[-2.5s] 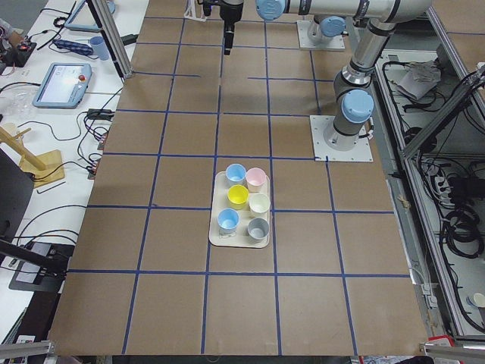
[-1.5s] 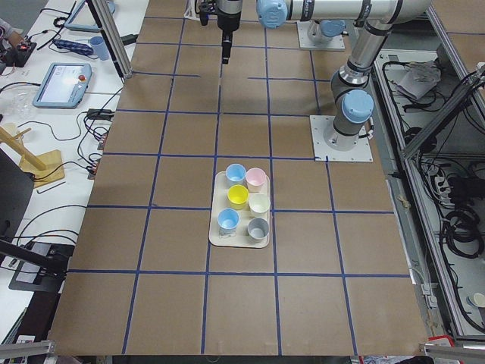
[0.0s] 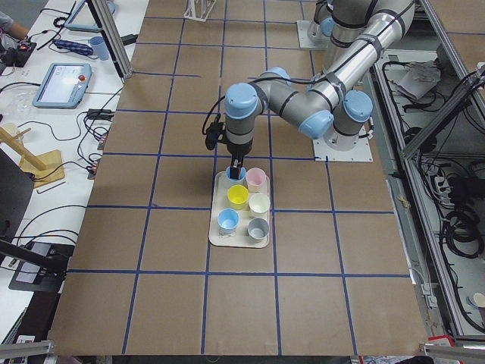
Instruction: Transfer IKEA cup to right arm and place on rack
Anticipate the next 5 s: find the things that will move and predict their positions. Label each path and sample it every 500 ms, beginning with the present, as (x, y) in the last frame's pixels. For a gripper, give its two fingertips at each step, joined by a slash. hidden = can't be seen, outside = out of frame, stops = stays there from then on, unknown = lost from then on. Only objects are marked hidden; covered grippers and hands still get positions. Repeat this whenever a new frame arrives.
robot's left gripper: (236, 178)/(241, 156) (247, 222)/(250, 198) (252, 242)/(254, 218) (253, 249)/(255, 225) (254, 245)/(255, 232) (254, 238)/(254, 237) (255, 224)/(255, 224) (248, 187)/(248, 186) (246, 134)/(246, 133) (239, 87)/(240, 86) (238, 58)/(238, 57)
robot's right gripper: outside outside outside outside outside outside outside outside/(246, 2) outside/(243, 6) outside/(242, 5) outside/(239, 8)

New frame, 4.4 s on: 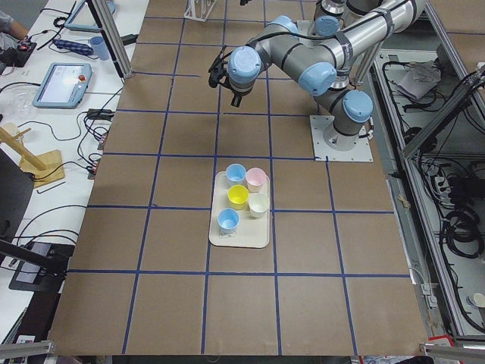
robot's left gripper: (240, 94)/(240, 93) (238, 63)/(238, 62) (239, 34)/(239, 34) (240, 13)/(240, 12) stops

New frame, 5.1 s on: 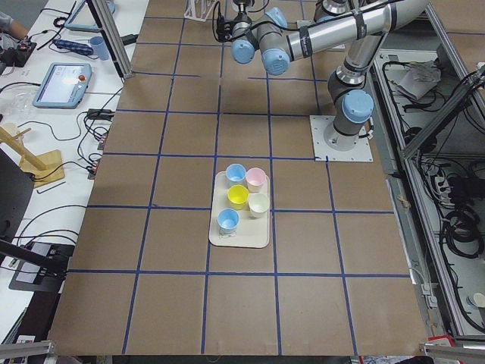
robot's left gripper: (243, 10)/(243, 10) (243, 13)/(243, 7) (243, 21)/outside (242, 33)/(237, 9) (240, 49)/(238, 26) (234, 57)/(235, 40) (226, 56)/(226, 40) (218, 49)/(219, 34) stops
robot's right gripper: outside/(246, 6) outside/(246, 6) outside/(245, 5) outside/(241, 1) outside/(237, 3) outside outside outside outside outside outside

